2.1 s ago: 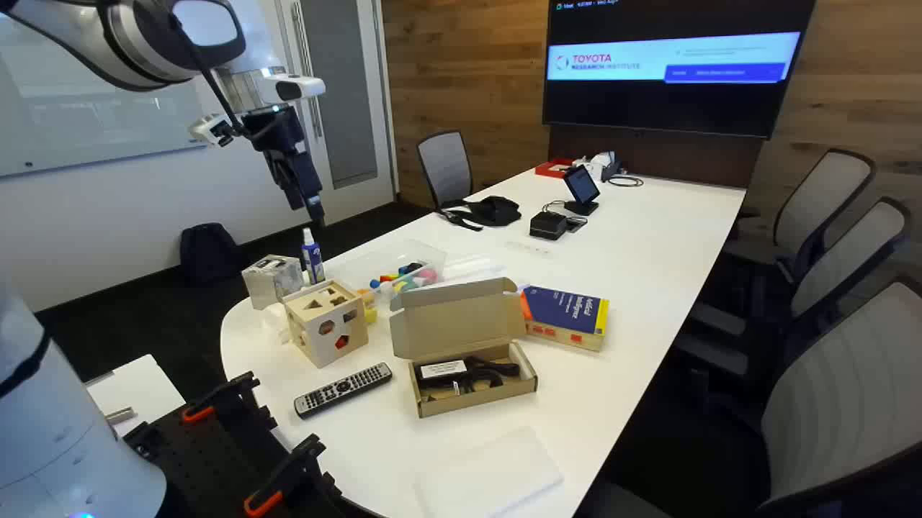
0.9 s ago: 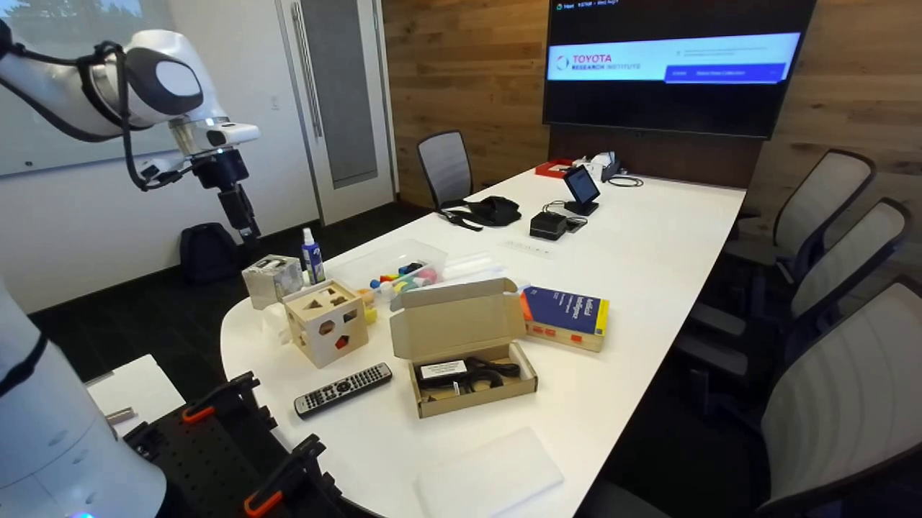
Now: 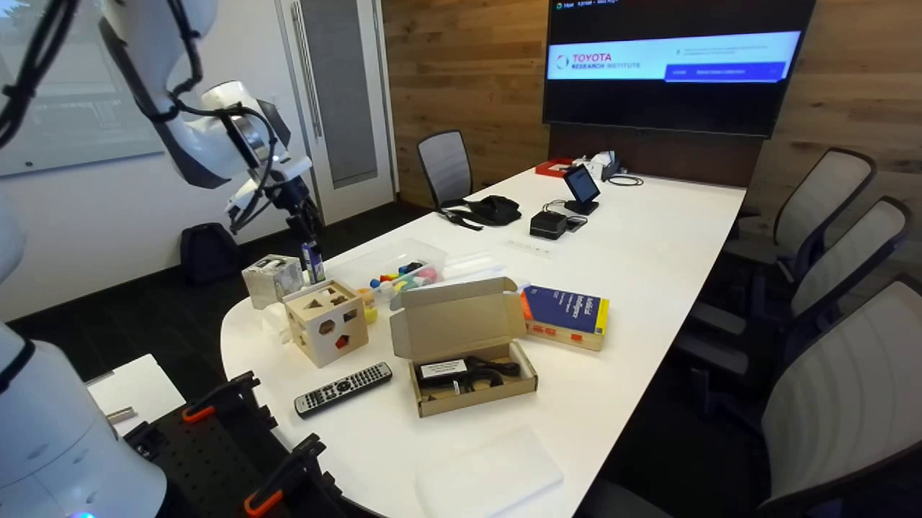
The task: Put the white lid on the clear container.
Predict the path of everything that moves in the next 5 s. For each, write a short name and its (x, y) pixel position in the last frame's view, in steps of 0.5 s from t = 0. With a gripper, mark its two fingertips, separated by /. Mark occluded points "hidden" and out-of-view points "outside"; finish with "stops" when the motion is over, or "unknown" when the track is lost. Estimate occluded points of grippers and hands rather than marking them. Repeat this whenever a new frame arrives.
gripper: (319, 252)/(321, 234) (351, 275)/(350, 257) (356, 276)/(354, 258) (374, 277)/(374, 258) (410, 278)/(414, 257) (421, 302)/(429, 281) (414, 317)/(426, 297) (414, 313)/(427, 292) (420, 306)/(435, 285) (428, 309)/(441, 291) (438, 302)/(443, 295)

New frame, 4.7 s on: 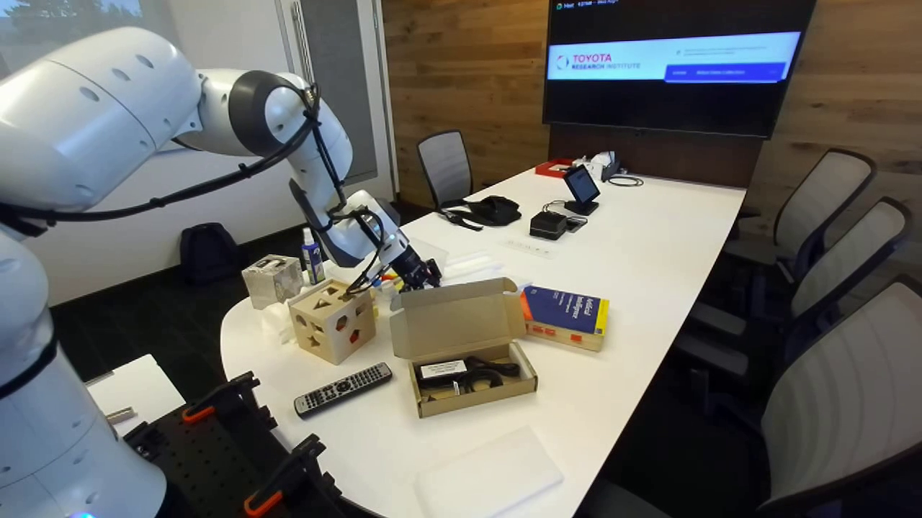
white plastic lid: (477, 279) (480, 275) (491, 259) (501, 241) (479, 235) (434, 244) (404, 252) (398, 253) (393, 257) (386, 260) (379, 261)
gripper: (433, 307)/(443, 295) (440, 299)/(445, 293) (448, 288)/(453, 281) (464, 255)/(469, 249) (446, 245)/(451, 238) (399, 253)/(404, 246) (359, 260)/(365, 254) (342, 264)/(350, 257) (348, 263)/(356, 257) (332, 281)/(340, 275) (325, 278)/(333, 272)

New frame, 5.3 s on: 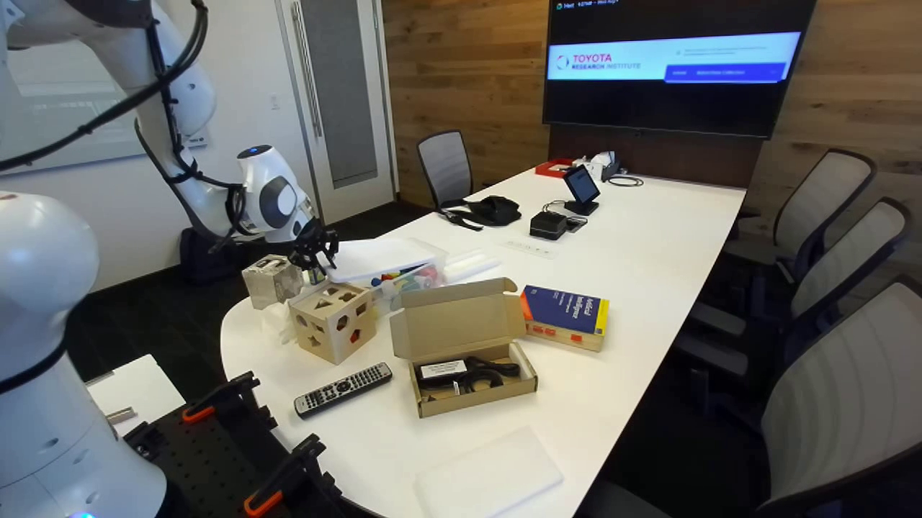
white plastic lid: (375, 259) (379, 258) (386, 256) (394, 256) (402, 255) (405, 256) stops
clear container with colorful toys: (386, 275) (387, 275) (391, 275) (397, 274) (403, 273) (407, 273) stops
gripper: (326, 272)/(334, 266) (329, 272)/(337, 267) (337, 272)/(345, 266) (346, 276)/(353, 269) (355, 273)/(361, 267) (360, 277)/(366, 270) (361, 279)/(367, 272) (359, 278)/(365, 271) (363, 278)/(369, 271) (370, 279)/(376, 272) (371, 280)/(378, 272)

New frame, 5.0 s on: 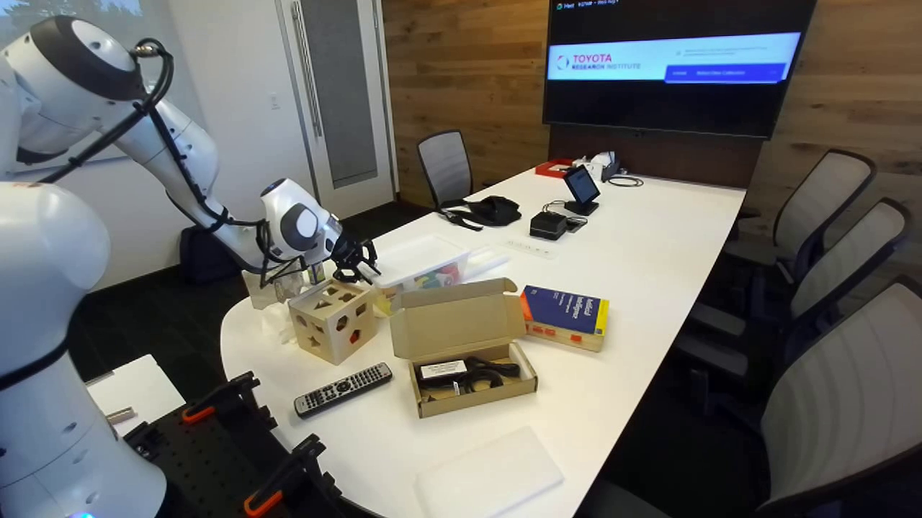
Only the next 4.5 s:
gripper: (371, 280)/(378, 272) (368, 284)/(386, 263) (367, 280)/(388, 258) (374, 274)/(398, 255) (375, 274)/(401, 260) (374, 279)/(399, 265) (375, 278)/(400, 265) (376, 279)/(400, 265) (377, 273)/(400, 259) (391, 249)/(412, 233)

